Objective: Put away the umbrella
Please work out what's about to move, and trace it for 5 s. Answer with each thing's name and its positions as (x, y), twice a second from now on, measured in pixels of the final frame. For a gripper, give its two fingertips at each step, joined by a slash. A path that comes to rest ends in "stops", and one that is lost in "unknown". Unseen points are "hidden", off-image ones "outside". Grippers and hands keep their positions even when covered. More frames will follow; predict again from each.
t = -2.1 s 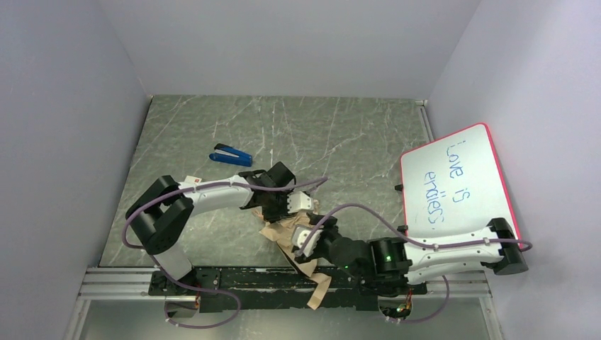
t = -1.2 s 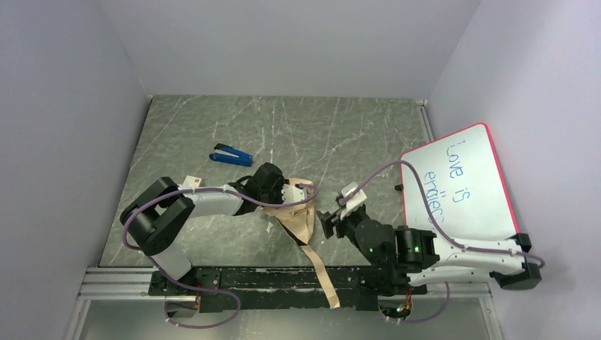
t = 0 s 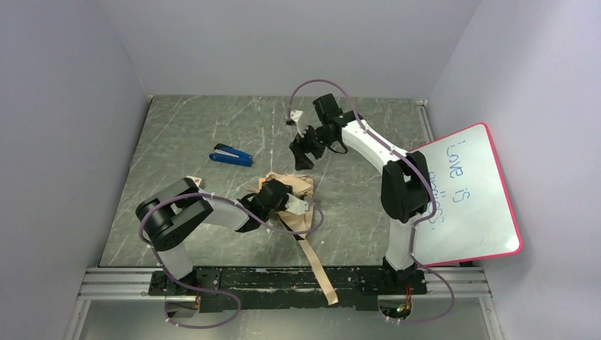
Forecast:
beige folding umbrella: (289, 195) (288, 193) (288, 194) (287, 195) (286, 193) (284, 186) (283, 182) (285, 184) (287, 188) stops
robot's left gripper: (275, 181)/(275, 188) (275, 180)/(275, 186) (276, 181)/(276, 188) (276, 180)/(276, 191) (282, 176)/(285, 202) (245, 158)/(267, 178) (231, 133)/(255, 146) (263, 146)/(276, 165) (275, 160)/(282, 177) (279, 170)/(284, 186) (280, 180)/(284, 195)
robot's right gripper: (296, 169)/(304, 153) (302, 191)/(305, 174) (300, 198)/(303, 180) (300, 197)/(302, 191) (301, 197)/(303, 190) (299, 184)/(301, 176) (300, 178)/(301, 169) (302, 182)/(303, 174) (303, 186)/(304, 178) stops

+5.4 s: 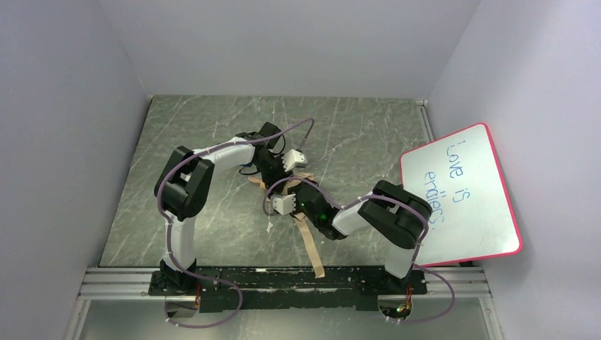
robot's right gripper: (304, 188)/(304, 180) (300, 194)/(303, 178) (297, 199)/(311, 185) (306, 211)/(324, 205) (303, 229)/(320, 225) (302, 235)/(316, 231) (306, 232)/(312, 230) (307, 238)/(308, 238) (306, 250)/(306, 249) (320, 252)/(320, 252) (319, 258)/(319, 257)

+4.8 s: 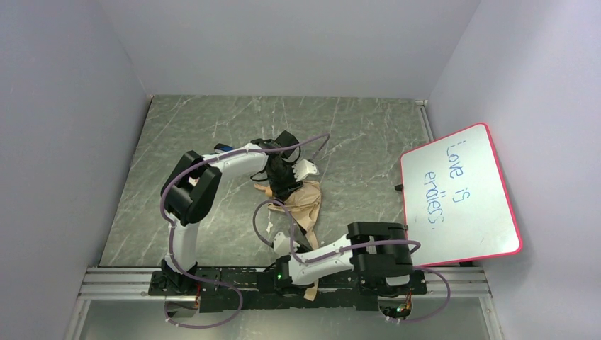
robot's right gripper: (320, 256)/(320, 255) (318, 267)/(320, 264) (303, 274)/(310, 266) (302, 239)/(315, 234) (315, 224)/(329, 222) (311, 226)/(324, 224) (307, 220)/(319, 218) (309, 218)/(311, 218) (300, 225)/(301, 225) (301, 228)/(301, 228) (298, 241)/(304, 238)

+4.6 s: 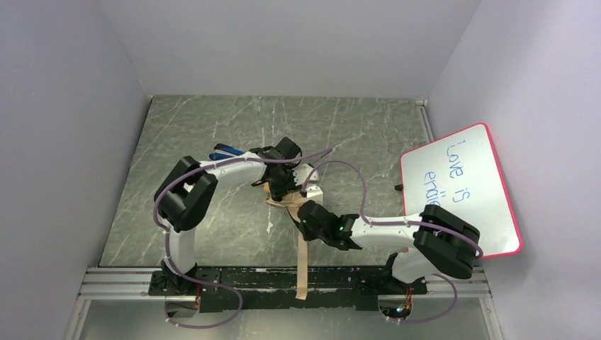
beige folding umbrella: (292, 192) (293, 188) (293, 187) (293, 185) (294, 184) (296, 186) (298, 188) (299, 189) (299, 189) (299, 187) (299, 181)
robot's left gripper: (280, 185)/(282, 194) (279, 178)/(282, 187) (279, 176)/(281, 185) (280, 175)/(282, 184) (281, 175)/(283, 184) (283, 176)/(284, 184) (287, 179)/(287, 186) (288, 181)/(288, 187) (290, 178)/(290, 193) (287, 172)/(299, 196) (255, 148)/(274, 168)
robot's right gripper: (300, 229)/(301, 229) (302, 241)/(312, 237) (326, 196)/(343, 197) (342, 156)/(358, 161) (325, 123)/(340, 115) (308, 163)/(312, 149) (310, 183)/(309, 167) (310, 187)/(308, 172) (310, 187)/(310, 179) (310, 185)/(310, 178) (311, 177)/(312, 169)

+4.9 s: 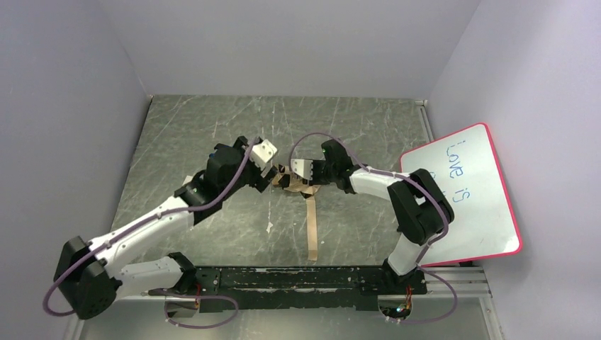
robot's left gripper: (254, 150)/(273, 170) (278, 136)/(291, 158) (292, 157)/(297, 176) (292, 167)/(296, 184) (293, 173)/(298, 190) (297, 186)/(299, 195) (296, 187)/(297, 192) (295, 186)/(297, 192) (296, 182)/(297, 189) (299, 178)/(300, 185) (300, 176)/(300, 183)
robot's right gripper: (311, 177)/(312, 169) (312, 180)/(312, 173) (314, 185)/(314, 178) (313, 186)/(314, 179) (313, 188)/(313, 181) (314, 190)/(314, 183) (315, 197)/(317, 181) (318, 188)/(331, 173) (341, 158)/(363, 156) (367, 135)/(386, 140) (350, 134)/(368, 137)

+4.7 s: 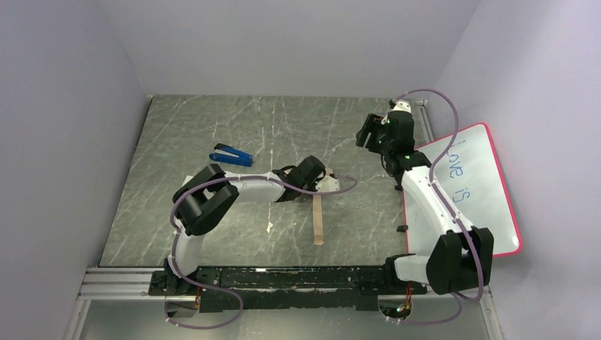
robot's left gripper: (300, 178)/(300, 185) (301, 177)/(301, 183) (300, 180)/(299, 186) (300, 181)/(299, 187) (300, 182)/(299, 188) (300, 184)/(299, 189) (301, 180)/(299, 193) (307, 183)/(309, 206) (264, 150)/(282, 171) (270, 132)/(287, 152) (294, 157)/(297, 178)
robot's right gripper: (358, 135)/(376, 139) (348, 128)/(367, 129) (335, 144)/(351, 132) (323, 177)/(326, 159) (317, 190)/(317, 173) (317, 191)/(316, 182) (316, 192)/(316, 182) (316, 190)/(316, 180) (316, 186)/(317, 175) (316, 188)/(318, 177) (315, 195)/(317, 185)

